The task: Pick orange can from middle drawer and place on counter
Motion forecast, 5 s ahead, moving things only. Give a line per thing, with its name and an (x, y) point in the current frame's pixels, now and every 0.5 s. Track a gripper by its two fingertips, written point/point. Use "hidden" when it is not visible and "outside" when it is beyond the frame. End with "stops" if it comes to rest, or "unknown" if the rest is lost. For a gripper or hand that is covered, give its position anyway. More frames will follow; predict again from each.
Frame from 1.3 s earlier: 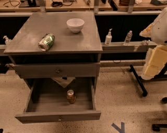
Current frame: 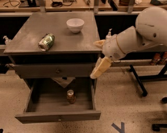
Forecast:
orange can: (71, 97) (71, 97) (71, 97) (71, 97) (71, 97) (71, 97) (71, 97) (71, 97) (70, 98) (68, 97) (69, 94)
robot gripper: (94, 43)/(91, 77) (90, 52)/(88, 82) (90, 60)/(87, 89) (86, 72)/(83, 101) (82, 71)/(79, 100) (77, 78)/(73, 104) (73, 85)/(68, 108) (74, 86)/(65, 107) (69, 89)/(62, 101) (67, 89)/(62, 98) (67, 86)/(64, 95)

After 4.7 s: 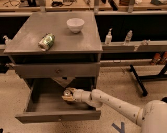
orange can: (68, 97) (71, 91) (78, 81) (83, 64) (88, 55) (86, 54) (83, 52) (78, 49) (74, 44) (75, 39) (81, 31)
robot gripper: (66, 89)/(62, 97) (69, 83)/(66, 92) (74, 74)/(73, 84) (78, 55)/(79, 66) (82, 45)/(84, 57) (81, 45)/(83, 56) (78, 42)/(80, 52) (72, 38)/(75, 48) (67, 34)/(70, 42) (68, 29)/(70, 36) (76, 21)/(76, 27)

